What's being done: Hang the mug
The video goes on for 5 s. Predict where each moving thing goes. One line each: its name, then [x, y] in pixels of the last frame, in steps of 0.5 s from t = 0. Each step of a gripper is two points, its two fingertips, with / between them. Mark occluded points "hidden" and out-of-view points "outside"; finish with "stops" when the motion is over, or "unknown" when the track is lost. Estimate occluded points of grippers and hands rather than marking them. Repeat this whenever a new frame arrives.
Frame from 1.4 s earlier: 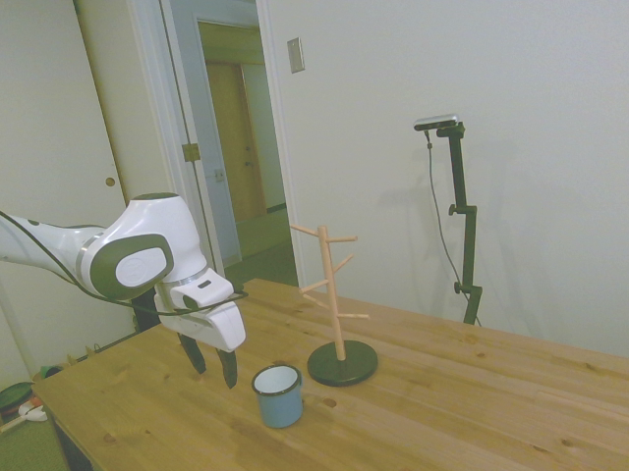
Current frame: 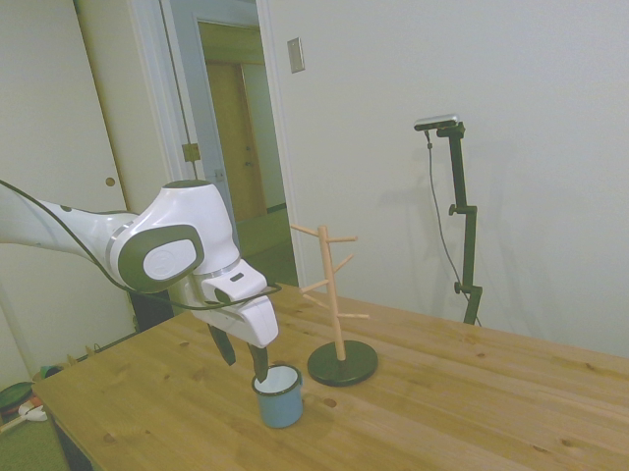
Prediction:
blue enamel mug: [278, 395] [278, 395] [278, 395] [278, 395] [278, 395] [277, 394] [276, 393] [276, 389] [283, 358] [287, 328] [285, 313]
gripper: [263, 377]/[235, 361] [270, 384]/[242, 367] [276, 376]/[247, 362] [272, 379]/[244, 366] [272, 382]/[245, 368] [268, 386]/[250, 376] [267, 387]/[261, 384] [266, 385]/[266, 385] [273, 357]/[273, 357] [279, 325]/[279, 325] [276, 311]/[276, 311]

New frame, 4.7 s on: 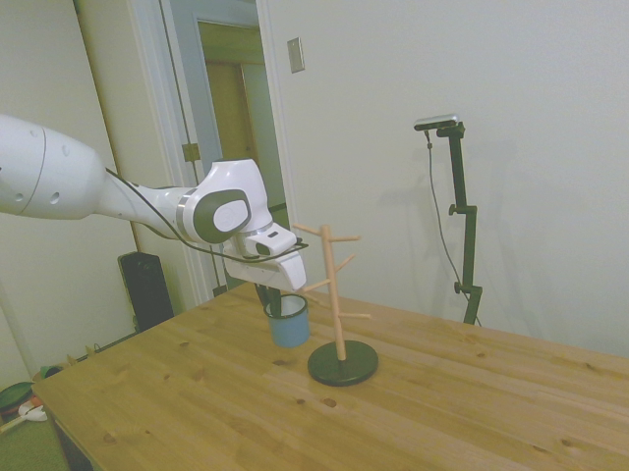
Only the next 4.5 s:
blue enamel mug: [287, 320] [283, 309] [272, 280] [267, 253] [269, 239] [278, 238] [288, 240] [296, 250] [303, 259] [304, 258]
gripper: [278, 317]/[278, 317] [274, 306]/[274, 306] [264, 277]/[264, 277] [259, 251]/[259, 251] [260, 239]/[260, 239] [269, 237]/[269, 237] [279, 240]/[279, 240] [284, 247]/[284, 247] [287, 245]/[282, 244] [256, 266]/[242, 263]

